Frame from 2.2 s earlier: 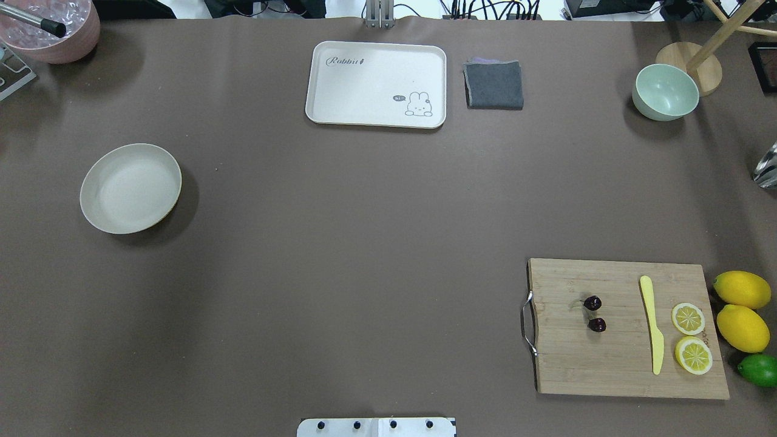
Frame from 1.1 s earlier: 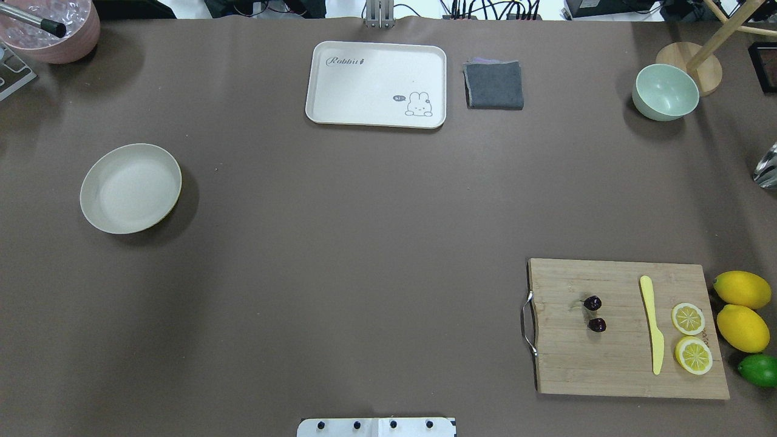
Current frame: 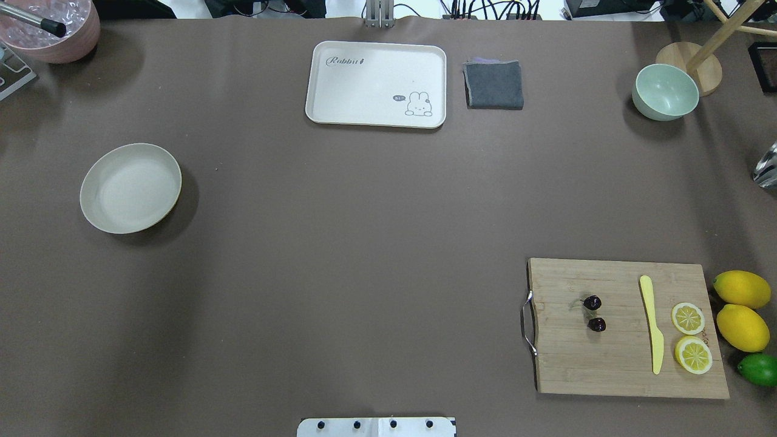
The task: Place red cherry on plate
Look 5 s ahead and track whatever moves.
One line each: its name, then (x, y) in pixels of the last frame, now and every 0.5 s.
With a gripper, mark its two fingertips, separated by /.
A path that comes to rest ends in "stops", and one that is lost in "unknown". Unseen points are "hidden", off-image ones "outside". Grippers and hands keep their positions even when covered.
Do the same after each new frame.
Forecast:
round cream plate: (131, 188) (131, 188) (131, 188) (131, 188) (131, 188) (131, 188) (131, 188) (131, 188) (131, 190) (132, 193) (116, 163)
robot's left gripper: outside outside outside outside outside/(18, 163) (47, 175)/(84, 174) (66, 185)/(102, 185) (66, 190)/(97, 191) (84, 194)/(94, 193) (91, 193)/(93, 192) (61, 153)/(63, 152)

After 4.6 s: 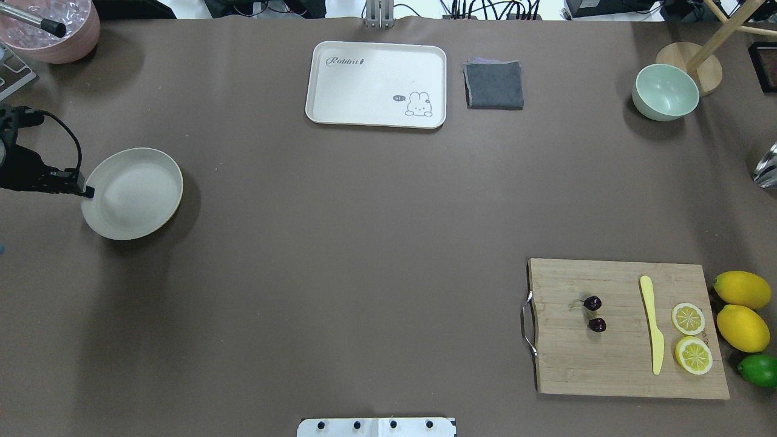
round cream plate: (132, 193) (112, 156) (146, 108) (220, 116) (304, 176) (348, 226) (377, 251) (383, 245) stops
robot's left gripper: (90, 190)/(91, 190) (58, 143)/(59, 143) (80, 93)/(82, 92) (167, 111)/(169, 110) (262, 193)/(264, 192) (311, 254)/(313, 254) (331, 256)/(333, 255) (336, 251)/(338, 250) (324, 245)/(348, 240) (261, 191)/(304, 180) (125, 128)/(173, 129)

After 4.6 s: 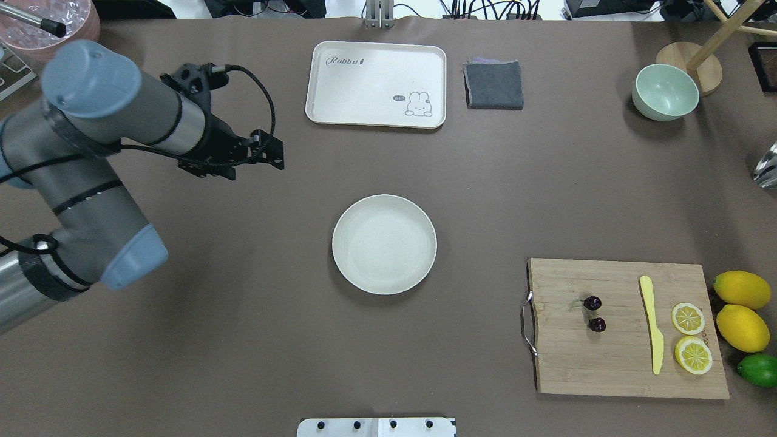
robot's left gripper: (242, 178)/(286, 169) (88, 119)/(137, 122) outside outside outside stops
robot's right gripper: outside outside outside outside outside outside (638, 193)/(688, 195) (597, 245)/(647, 243) (581, 279)/(630, 275) (580, 291)/(625, 286) (571, 298)/(616, 295)

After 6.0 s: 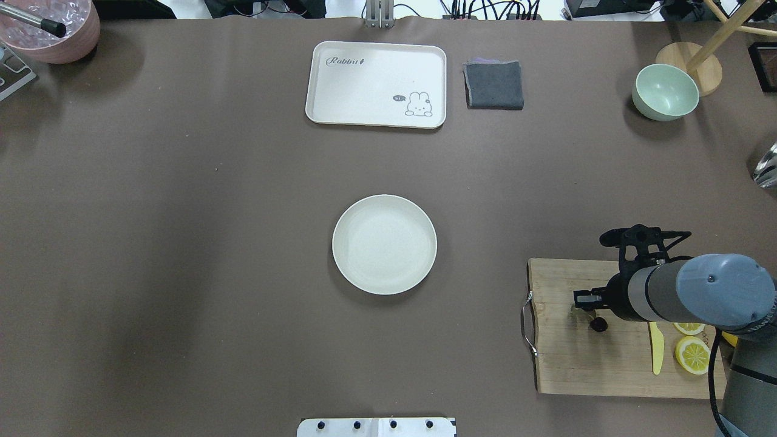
pair of dark red cherries: (595, 313) (586, 312) (549, 274) (500, 234) (443, 232) (414, 250) (408, 257) stops
robot's right gripper: (578, 299)/(600, 298) (575, 293)/(587, 292) (543, 256)/(555, 256) (494, 213)/(507, 214) (428, 210)/(441, 212) (405, 233)/(417, 235) (395, 236)/(413, 238) (430, 209)/(478, 215) (573, 172)/(629, 171) (723, 184)/outside outside

